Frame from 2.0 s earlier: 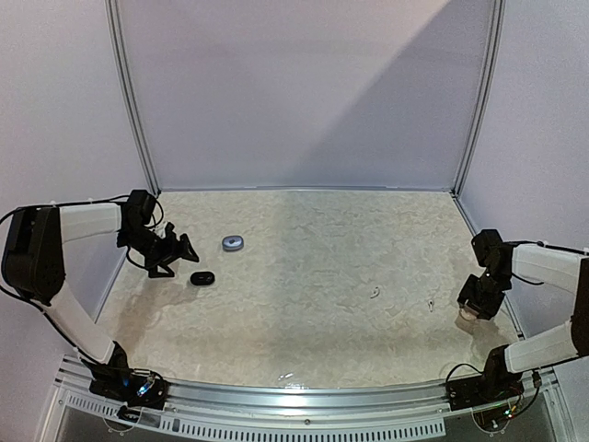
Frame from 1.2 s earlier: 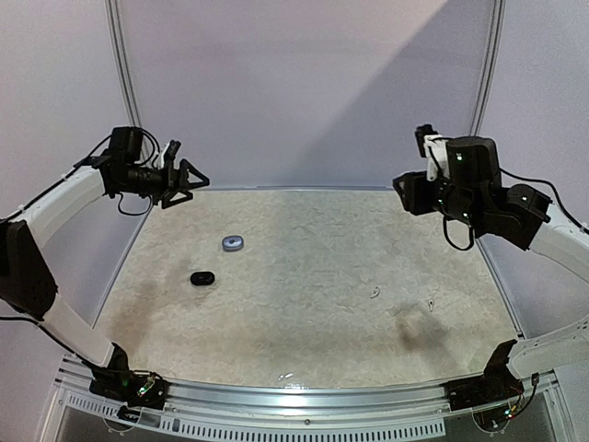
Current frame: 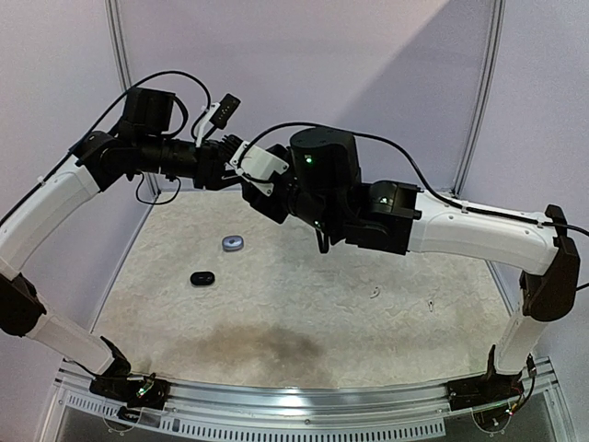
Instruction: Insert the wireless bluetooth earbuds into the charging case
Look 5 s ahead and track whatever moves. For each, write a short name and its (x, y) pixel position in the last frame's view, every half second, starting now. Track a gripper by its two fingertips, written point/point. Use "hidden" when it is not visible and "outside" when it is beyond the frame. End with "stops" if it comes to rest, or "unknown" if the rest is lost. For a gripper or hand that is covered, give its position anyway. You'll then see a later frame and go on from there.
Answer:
pink charging case: hidden hidden (249, 190) (247, 193) (245, 200) (245, 203) (244, 202) (244, 200) (245, 185) stops
robot's left gripper: (253, 168)/(258, 172) (255, 173)/(257, 175) (247, 186)/(246, 190) (244, 189)/(242, 195) (244, 197)/(241, 204) (245, 199)/(234, 230) (244, 207)/(241, 218) (247, 202)/(244, 211) (247, 201)/(244, 211) (246, 191)/(243, 200) (246, 191)/(244, 197)
robot's right gripper: (244, 180)/(260, 157) (239, 191)/(265, 153) (255, 202)/(275, 169) (250, 223)/(260, 203) (249, 209)/(254, 197) (250, 210)/(253, 203) (249, 208)/(252, 201) (249, 206)/(252, 199) (250, 190)/(253, 183) stops

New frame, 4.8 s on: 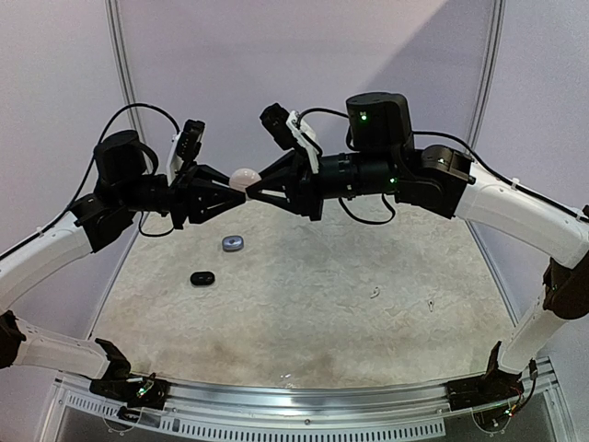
pink charging case: (245, 183) (245, 190) (246, 201) (245, 205) (246, 210) (248, 218) (250, 220) (248, 218) (246, 216) stops
robot's left gripper: (246, 191)/(244, 197) (246, 197)/(244, 205) (245, 208)/(244, 217) (244, 211)/(243, 220) (244, 221)/(242, 231) (247, 229)/(245, 236) (246, 228)/(245, 235) (244, 224)/(243, 230) stops
robot's right gripper: (250, 191)/(253, 183) (247, 198)/(261, 175) (249, 210)/(263, 189) (249, 212)/(263, 193) (252, 200)/(267, 184) (254, 188)/(271, 171) (332, 177)/(354, 175) (422, 279)/(437, 277) (427, 299)/(440, 297) (428, 303)/(436, 302) (428, 303)/(433, 303)

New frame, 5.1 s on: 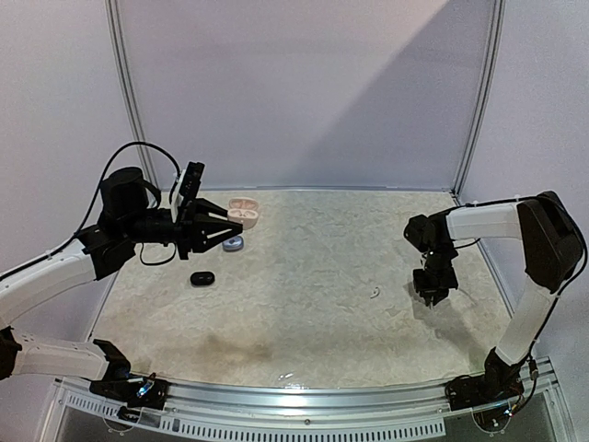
pink charging case: (243, 213) (242, 210) (243, 192) (243, 187) (243, 166) (237, 153) (236, 153) (234, 151) stops
white earbud: (431, 305) (420, 280) hidden (254, 134) (243, 131) (245, 134) (240, 141) (238, 142) (237, 135) (239, 131) (236, 136)
robot's left gripper: (241, 220)/(240, 227) (241, 218)/(241, 225) (241, 197)/(243, 206) (242, 194)/(244, 204) (242, 172)/(246, 180) (234, 160)/(240, 168) (234, 160)/(240, 167) stops
robot's right gripper: (428, 303)/(432, 303) (419, 282)/(423, 282) (344, 168)/(348, 167) (254, 138)/(259, 136) (241, 134)/(247, 132) (241, 141)/(246, 140) (237, 148)/(242, 147) (235, 149)/(240, 148) (234, 139)/(239, 138) (237, 134)/(242, 134) (235, 140)/(240, 139)

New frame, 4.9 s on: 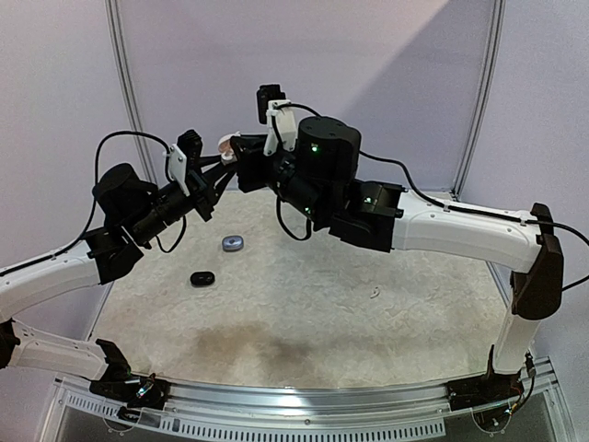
pink charging case: (232, 149) (232, 150) (232, 151) (233, 153) (237, 160) (242, 168) (243, 174) (244, 178) (246, 187) stops
white earbud: (237, 135) (235, 138) hidden hidden hidden (250, 168) (251, 172) (251, 177) (253, 187) stops
robot's left gripper: (231, 157)/(237, 164) (231, 158)/(237, 164) (232, 161)/(238, 167) (232, 162)/(238, 168) (232, 166)/(238, 171) (239, 176)/(244, 182) (247, 184)/(250, 191) (242, 185)/(245, 193) (247, 194)/(248, 203) stops
robot's right gripper: (235, 140)/(240, 139) (232, 144)/(241, 142) (232, 146)/(245, 143) (230, 148)/(251, 143) (226, 147)/(257, 137) (258, 109)/(290, 99) (278, 141)/(305, 128) (281, 162)/(292, 155) (254, 179)/(261, 173) (252, 185)/(256, 182) (253, 183)/(256, 181)

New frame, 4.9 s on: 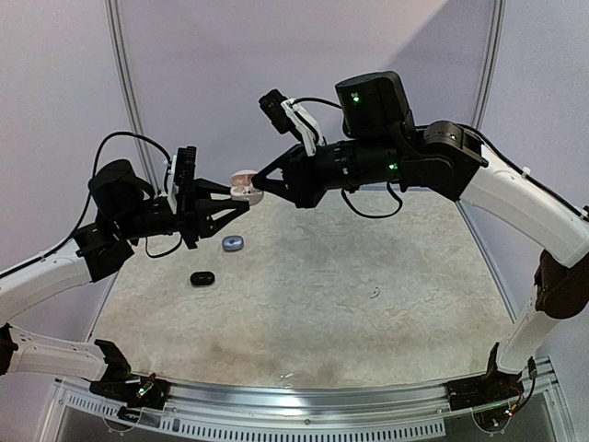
white earbud: (375, 293) (375, 293) (375, 293) (375, 293) (375, 293) (375, 293) (376, 293) (375, 293) (352, 258) (307, 195) (268, 163)
robot's right gripper: (254, 183)/(256, 181) (251, 191)/(257, 186) (270, 169)/(288, 159) (362, 177)/(385, 180) (371, 266)/(391, 265) (371, 287)/(385, 287) (374, 291)/(383, 291) (374, 291)/(380, 291) (357, 265)/(362, 264) (304, 180)/(310, 178) (261, 150)/(267, 146)

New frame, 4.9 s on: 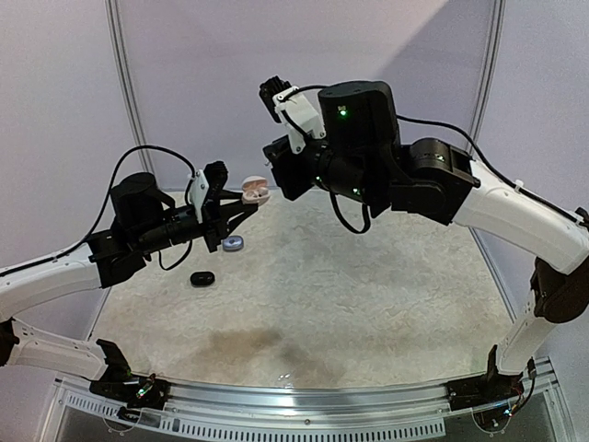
robot's right gripper: (266, 151)/(273, 147) (242, 175)/(248, 169) (248, 175)/(254, 170) (249, 178)/(254, 173) (245, 180)/(250, 174) (246, 183)/(250, 178) (244, 186)/(249, 180) (241, 186)/(247, 179) (240, 187)/(248, 177) (240, 187)/(251, 173) (238, 187)/(254, 170)

